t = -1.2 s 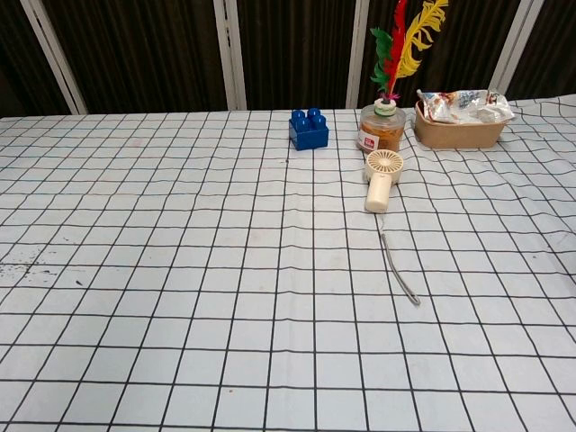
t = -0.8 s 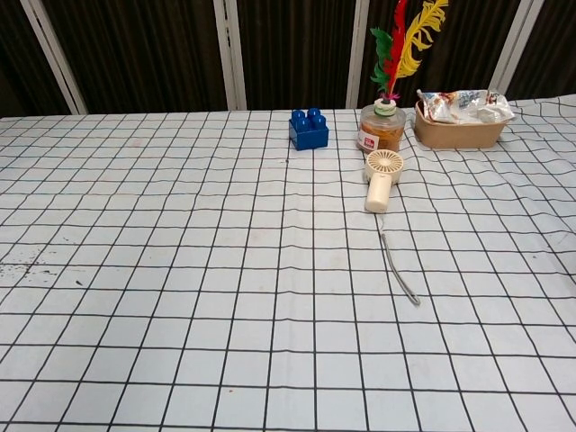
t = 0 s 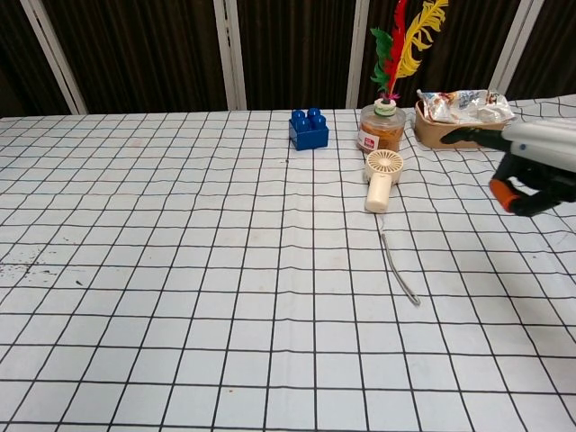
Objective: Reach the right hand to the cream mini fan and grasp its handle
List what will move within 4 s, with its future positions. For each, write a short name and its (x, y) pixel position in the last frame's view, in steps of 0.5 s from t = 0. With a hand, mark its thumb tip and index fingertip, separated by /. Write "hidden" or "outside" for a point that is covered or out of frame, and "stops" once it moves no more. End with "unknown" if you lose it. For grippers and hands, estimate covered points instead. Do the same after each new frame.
robot hand: (492, 183)/(441, 140) (427, 193)/(390, 161) (416, 200)/(385, 170) (416, 200)/(387, 172) (413, 202)/(383, 173) (411, 208)/(382, 175) (411, 210)/(381, 175) (471, 193)/(435, 145) (546, 172)/(504, 106)

